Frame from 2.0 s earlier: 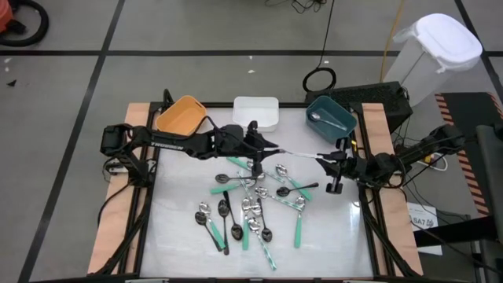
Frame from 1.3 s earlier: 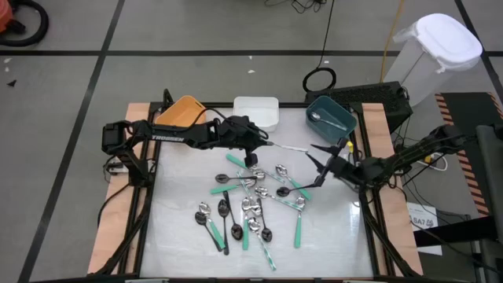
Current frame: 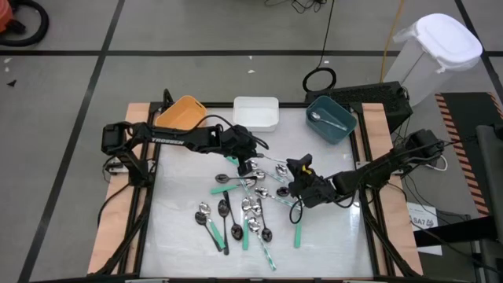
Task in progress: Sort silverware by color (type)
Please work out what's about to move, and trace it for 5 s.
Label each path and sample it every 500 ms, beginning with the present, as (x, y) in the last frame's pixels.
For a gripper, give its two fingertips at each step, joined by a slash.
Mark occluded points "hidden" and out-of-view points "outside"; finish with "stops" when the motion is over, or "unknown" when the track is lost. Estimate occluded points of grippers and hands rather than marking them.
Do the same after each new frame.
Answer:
spoon with green-white patterned handle: (273, 158) (273, 159) (273, 160) (273, 160) (286, 146) (299, 132) (312, 118) (319, 121) (326, 123) stops
robot's left gripper: (255, 154)/(256, 155) (256, 154)/(256, 154) (255, 154)/(256, 155) (259, 151)/(260, 156) (259, 145)/(260, 152) (258, 142)/(258, 150) (259, 158)/(259, 166) (257, 172)/(257, 180) stops
robot's right gripper: (286, 164)/(287, 159) (289, 163)/(289, 159) (289, 162)/(289, 160) (289, 163)/(289, 161) (290, 153)/(291, 152) (301, 139)/(302, 137) (323, 128)/(325, 127) (332, 126)/(334, 124) (342, 127)/(343, 125) (337, 130)/(338, 128) (338, 127)/(342, 123)

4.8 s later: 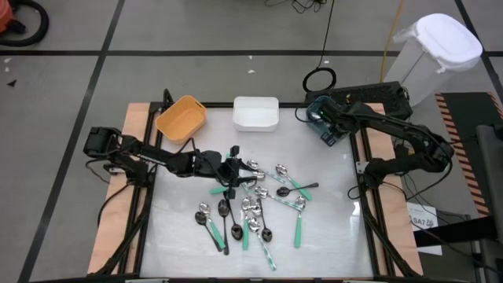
spoon with green-white patterned handle: (279, 200) (279, 200) (279, 200) (279, 200) (279, 200) (279, 200) (279, 200) (278, 202) (277, 200) (280, 188) (286, 167)
robot's left gripper: (257, 171)/(256, 179) (257, 171)/(256, 179) (256, 171)/(255, 179) (256, 172)/(255, 180) (252, 177)/(252, 185) (251, 190)/(250, 197) stops
robot's right gripper: (338, 128)/(341, 125) (328, 130)/(332, 126) (309, 153)/(312, 148) (292, 195)/(293, 189) (289, 206)/(291, 200) (288, 206)/(290, 195) (288, 211)/(290, 201) (289, 208)/(290, 206) (288, 206)/(289, 203) (293, 192)/(293, 189) (296, 171)/(297, 168)

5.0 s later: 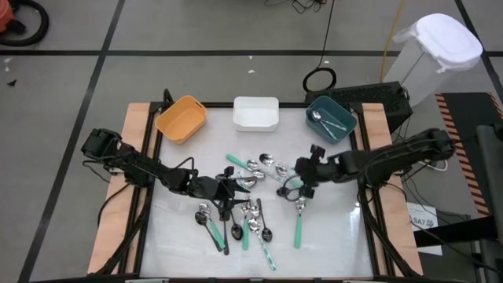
spoon with green-white patterned handle: (286, 167) (307, 139) (325, 119) (331, 117) (330, 120) stops
robot's left gripper: (250, 193)/(250, 201) (250, 192)/(250, 200) (250, 192)/(250, 200) (250, 192)/(250, 200) (250, 192)/(250, 200) (250, 192)/(250, 200) (250, 192)/(250, 200) (250, 192)/(250, 200) (249, 192)/(249, 200) (248, 190)/(248, 198) (242, 204)/(242, 212)
robot's right gripper: (296, 171)/(297, 168) (316, 147)/(317, 144) (330, 130)/(332, 128) (338, 125)/(339, 123) (340, 127)/(341, 125) (338, 128)/(340, 126) (337, 126)/(343, 122) (312, 138)/(317, 131) (287, 178)/(289, 170) (277, 203)/(278, 194) (271, 214)/(271, 205)

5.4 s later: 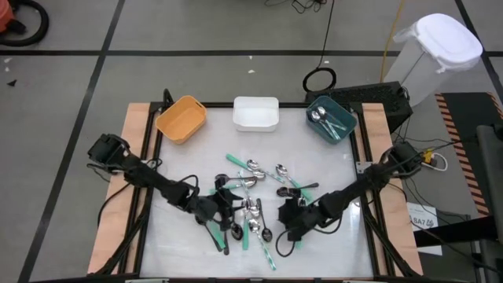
black spoon: (296, 189) (296, 189) (296, 189) (296, 189) (296, 189) (296, 189) (296, 186) (286, 183) (275, 181) stops
robot's left gripper: (244, 199)/(245, 207) (247, 188)/(249, 195) (247, 191)/(248, 198) (246, 198)/(247, 206) (246, 199)/(246, 207) (246, 199)/(247, 207) (246, 199)/(247, 207) (246, 199)/(247, 207) (249, 199)/(250, 207) (253, 198)/(254, 206) (263, 189)/(263, 199)
robot's right gripper: (278, 219)/(278, 209) (286, 215)/(286, 205) (298, 194)/(300, 185) (312, 186)/(312, 181) (311, 189)/(310, 181) (315, 187)/(315, 181) (313, 186)/(313, 183) (309, 187)/(310, 184) (285, 188)/(286, 185) (280, 187)/(281, 184) (281, 186)/(282, 183)

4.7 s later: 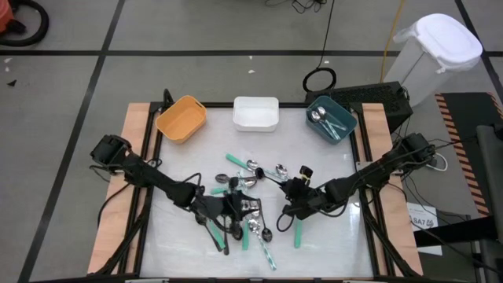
black spoon: (273, 180) (273, 181) (273, 184) (273, 186) (273, 186) (273, 186) (264, 180) (242, 152) (218, 138) (193, 123) (181, 117)
robot's left gripper: (259, 200)/(259, 208) (265, 181)/(264, 195) (272, 178)/(269, 193) (272, 178)/(270, 188) (271, 180)/(270, 186) (270, 185)/(270, 185) (263, 180)/(263, 180) (239, 149)/(239, 150) (201, 116)/(201, 116) (184, 113)/(184, 113) (181, 115)/(181, 116)
robot's right gripper: (280, 186)/(281, 183) (282, 187)/(283, 184) (283, 190)/(284, 187) (283, 191)/(284, 188) (283, 191)/(284, 187) (282, 191)/(283, 188) (288, 192)/(291, 183) (292, 201)/(295, 191) (291, 201)/(293, 192) (288, 199)/(290, 189) (286, 199)/(289, 189)

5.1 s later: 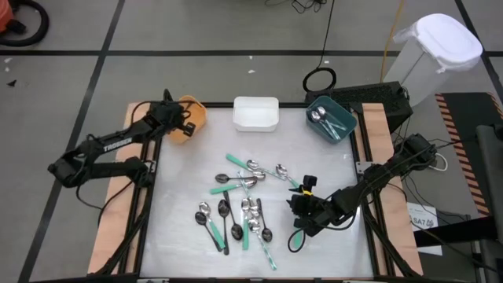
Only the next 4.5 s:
robot's left gripper: (183, 116)/(183, 116) (182, 117)/(182, 117) (180, 118)/(182, 119) (187, 119)/(193, 123) (212, 142)/(215, 148) (222, 167)/(222, 175) (230, 173)/(231, 181) (232, 173)/(233, 181) (234, 176)/(235, 182) (234, 179)/(234, 179)

